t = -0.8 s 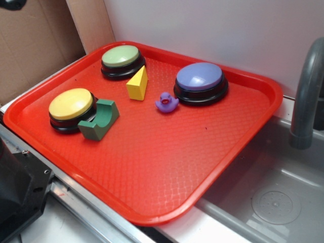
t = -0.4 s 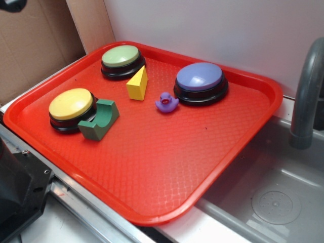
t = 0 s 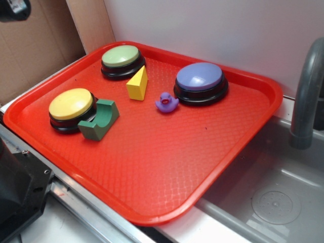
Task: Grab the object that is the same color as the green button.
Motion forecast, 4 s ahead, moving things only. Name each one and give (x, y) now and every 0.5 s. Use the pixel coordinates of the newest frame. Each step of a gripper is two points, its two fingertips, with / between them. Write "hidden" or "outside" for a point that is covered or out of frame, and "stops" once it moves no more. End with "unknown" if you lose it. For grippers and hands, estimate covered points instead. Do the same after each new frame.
green arch block: (99, 120) (99, 120) (99, 120) (99, 120) (99, 119) (98, 118) (97, 116) (82, 93) (74, 50)
robot's right gripper: outside/(23, 19) (3, 52)/(44, 45) (28, 84)/(71, 70) (62, 113)/(102, 101) (76, 130)/(115, 121) (79, 138)/(115, 128) (82, 136)/(111, 129) (70, 117)/(100, 111) (59, 72)/(89, 72)

